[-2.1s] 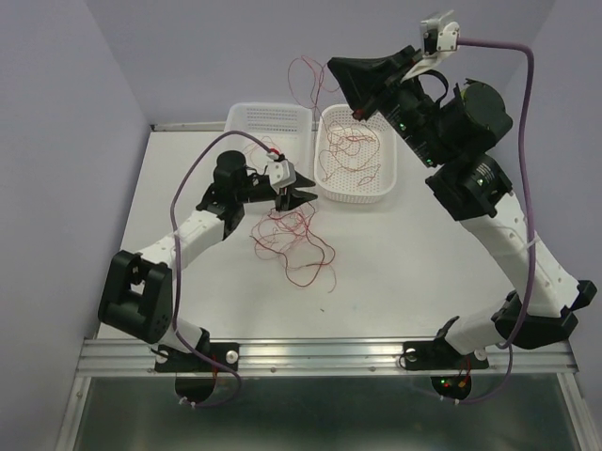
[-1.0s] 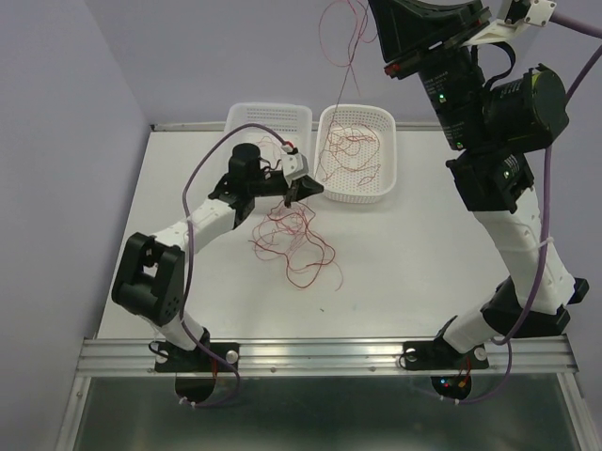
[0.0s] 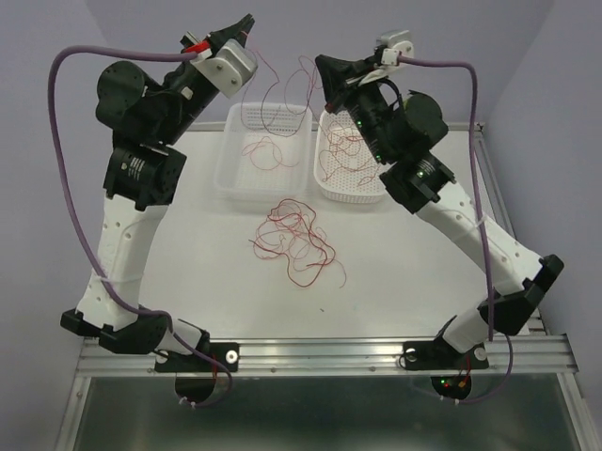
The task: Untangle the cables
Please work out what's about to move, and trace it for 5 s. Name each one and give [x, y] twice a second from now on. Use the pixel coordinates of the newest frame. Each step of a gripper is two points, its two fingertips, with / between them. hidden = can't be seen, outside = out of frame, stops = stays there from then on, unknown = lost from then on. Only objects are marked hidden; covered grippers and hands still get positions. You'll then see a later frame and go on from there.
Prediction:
thin red cable: [287, 94] [267, 127] [276, 148] [275, 162] stops
red and white twisted cable: [293, 232] [293, 232] [293, 232] [293, 232] [293, 232] [293, 232] [293, 232] [293, 232] [295, 223] [300, 208] [289, 170]
thick red cable: [299, 244] [299, 244] [299, 244] [299, 244] [299, 244] [299, 244] [299, 244] [299, 244] [301, 242] [304, 238] [293, 197]
thin red cable: [293, 242] [293, 242] [293, 242] [293, 242] [293, 242] [293, 242] [293, 242] [293, 242] [294, 243] [294, 243] [293, 226]
robot's left gripper: [252, 17]/[252, 17] [268, 59]/[268, 59] [275, 107]/[275, 107] [262, 93]/[275, 107] [247, 111]/[261, 130] [305, 184]/[309, 209] [320, 206]/[321, 225] [321, 215]/[321, 233] [323, 231]/[323, 231] [316, 181]/[316, 181] [290, 99]/[290, 99]
robot's right gripper: [316, 56]/[316, 56] [269, 96]/[269, 96] [277, 122]/[278, 122] [273, 122]/[285, 119] [301, 121]/[316, 117] [350, 201]/[366, 198] [367, 205]/[383, 204] [367, 205]/[383, 204] [368, 204]/[384, 203] [363, 209]/[379, 208] [324, 207]/[341, 195]

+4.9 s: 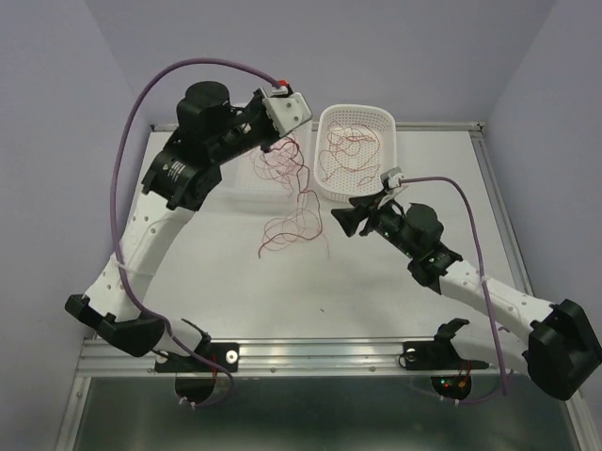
red and white twisted cable: [293, 173] [276, 159] [267, 160] [264, 161] [255, 163] [241, 164] [214, 167] [209, 185] [229, 184] [232, 184] [239, 183]
thick red cable: [297, 197] [274, 197] [259, 199] [264, 202] [273, 213] [280, 227] [273, 224] [239, 235] [246, 244] [240, 237] [252, 238]
thin red cable: [294, 226] [287, 224] [267, 236] [274, 239] [287, 246] [297, 259] [302, 253] [300, 272] [264, 282] stops
robot's left gripper: [298, 112]/[298, 112] [269, 95]/[269, 95] [267, 114]/[267, 114] [267, 119]/[267, 119] [218, 100]/[218, 100] [188, 89]/[188, 89] [153, 102]/[153, 102] [189, 116]/[189, 116] [220, 119]/[220, 119] [229, 121]/[229, 121] [237, 118]/[237, 118]
robot's right gripper: [331, 209]/[348, 199] [303, 192]/[318, 169] [279, 207]/[286, 176] [267, 199]/[267, 198] [297, 239]/[297, 239] [327, 259]/[327, 259] [346, 246]/[358, 238] [323, 250]/[340, 230] [299, 239]/[313, 214] [262, 229]/[266, 195] [240, 238]/[239, 204]

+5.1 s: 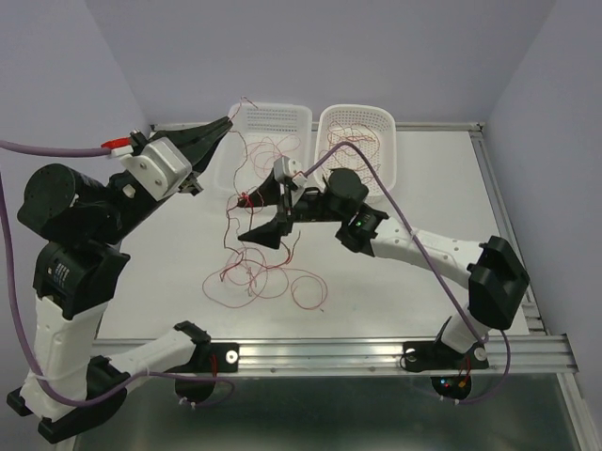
red and white twisted cable: [240, 182] [220, 164] [147, 150] [216, 161] [282, 107] [344, 101] [334, 128] [336, 117] [344, 93] [355, 94] [359, 96]
thick red cable: [254, 238] [262, 243] [301, 261] [302, 274] stops
robot's left gripper: [238, 118]/[238, 118] [204, 94]/[204, 94] [143, 89]/[143, 89] [210, 80]/[210, 80] [305, 23]/[305, 23] [350, 17]/[350, 17] [351, 85]/[351, 85] [351, 57]/[351, 57] [358, 1]/[358, 1] [384, 6]/[384, 6] [383, 6]/[383, 6]
robot's right gripper: [237, 235]/[237, 205] [264, 243]/[264, 243] [322, 255]/[323, 255] [321, 258]/[347, 246] [341, 229]/[371, 225] [350, 222]/[380, 221] [371, 210]/[401, 212] [374, 211]/[405, 213] [373, 212]/[403, 214] [373, 212]/[403, 213] [351, 148]/[380, 146]

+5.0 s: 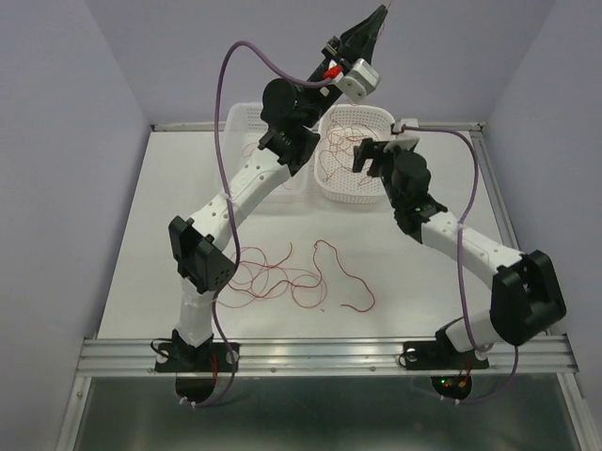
red and white twisted cable: [359, 96] [360, 98] [360, 95] [366, 86] [364, 114] [366, 123] [364, 145] [363, 154] stops
robot's left gripper: [383, 6]/[383, 6] [383, 13]/[383, 13] [380, 10]/[380, 10] [366, 6]/[366, 6] [345, 63]/[345, 63] [342, 92]/[354, 100] [329, 92]/[350, 107] [309, 94]/[331, 118] [306, 175]/[315, 205] [312, 233]/[321, 252] [314, 243]/[324, 258]
robot's right gripper: [351, 148]/[380, 145] [314, 131]/[335, 123] [325, 116]/[325, 116] [345, 79]/[345, 79] [357, 123]/[357, 123] [354, 138]/[369, 140] [354, 132]/[377, 136] [358, 129]/[383, 131] [354, 181]/[378, 180] [365, 192]/[389, 191] [366, 195]/[389, 194]

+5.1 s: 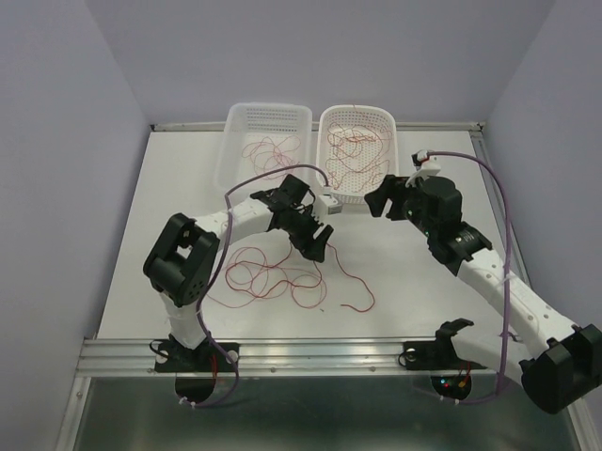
thick red cable: [303, 274] [301, 278] [299, 244] [287, 186] [283, 153] [276, 153] [205, 151] [107, 147] [196, 160] [257, 163] [326, 139]
thin red cable: [263, 281] [261, 280] [261, 279] [278, 268] [291, 263] [285, 268] [280, 268] [274, 270] stops
robot's left gripper: [313, 247]/[323, 261] [316, 261]/[316, 261] [318, 218]/[318, 218] [286, 148]/[286, 148] [264, 109]/[264, 109] [256, 121]/[256, 121] [226, 114]/[226, 114] [67, 87]/[67, 87] [195, 99]/[195, 99] [265, 111]/[265, 111] [345, 107]/[345, 107]
robot's right gripper: [367, 194]/[390, 194] [367, 194]/[389, 194] [361, 197]/[383, 195] [333, 217]/[348, 204] [279, 244]/[292, 224] [254, 236]/[263, 210] [243, 234]/[246, 225] [249, 234]/[249, 232] [254, 222]/[254, 222] [274, 207]/[274, 207] [336, 144]/[336, 144]

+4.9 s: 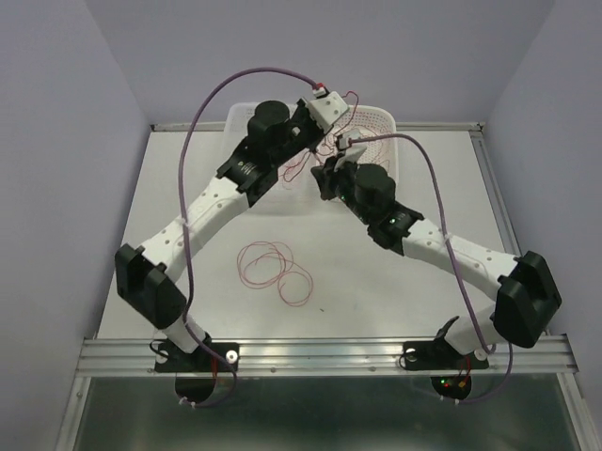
thick red cable: [320, 143] [351, 123] [354, 145] [357, 157] [359, 157] [362, 155] [363, 156] [363, 156] [362, 155] [357, 154] [351, 155]
robot's left gripper: [331, 115]/[331, 115] [354, 96]/[354, 96] [348, 137]/[348, 137] [346, 129]/[355, 139] [330, 118]/[343, 131] [307, 116]/[324, 133] [296, 126]/[314, 145] [268, 136]/[291, 157] [239, 143]/[268, 163] [241, 155]/[269, 174] [242, 157]/[269, 176]
robot's right gripper: [314, 167]/[314, 167] [353, 134]/[353, 134] [363, 150]/[363, 150] [360, 152]/[373, 153] [369, 134]/[393, 138] [401, 146]/[423, 157] [421, 144]/[431, 163] [409, 146]/[415, 165] [409, 148]/[409, 149] [388, 131]/[388, 131] [359, 142]/[359, 142]

